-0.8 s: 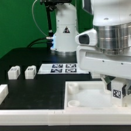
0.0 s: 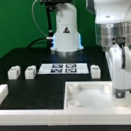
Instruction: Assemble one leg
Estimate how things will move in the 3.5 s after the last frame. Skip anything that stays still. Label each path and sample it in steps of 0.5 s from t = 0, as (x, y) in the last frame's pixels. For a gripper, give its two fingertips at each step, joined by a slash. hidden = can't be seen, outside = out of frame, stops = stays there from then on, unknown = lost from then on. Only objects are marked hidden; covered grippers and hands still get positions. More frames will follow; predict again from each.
white table leg with tags: (120, 92) (120, 92) (120, 92) (121, 92) (121, 92) (120, 92) (118, 92) (117, 92)
gripper: (117, 87)/(119, 94) (112, 87)/(129, 96) (109, 89)/outside (111, 90)/outside (116, 89)/(127, 92) (121, 89)/(123, 94) (121, 89)/(120, 94) (124, 82)/(122, 92)

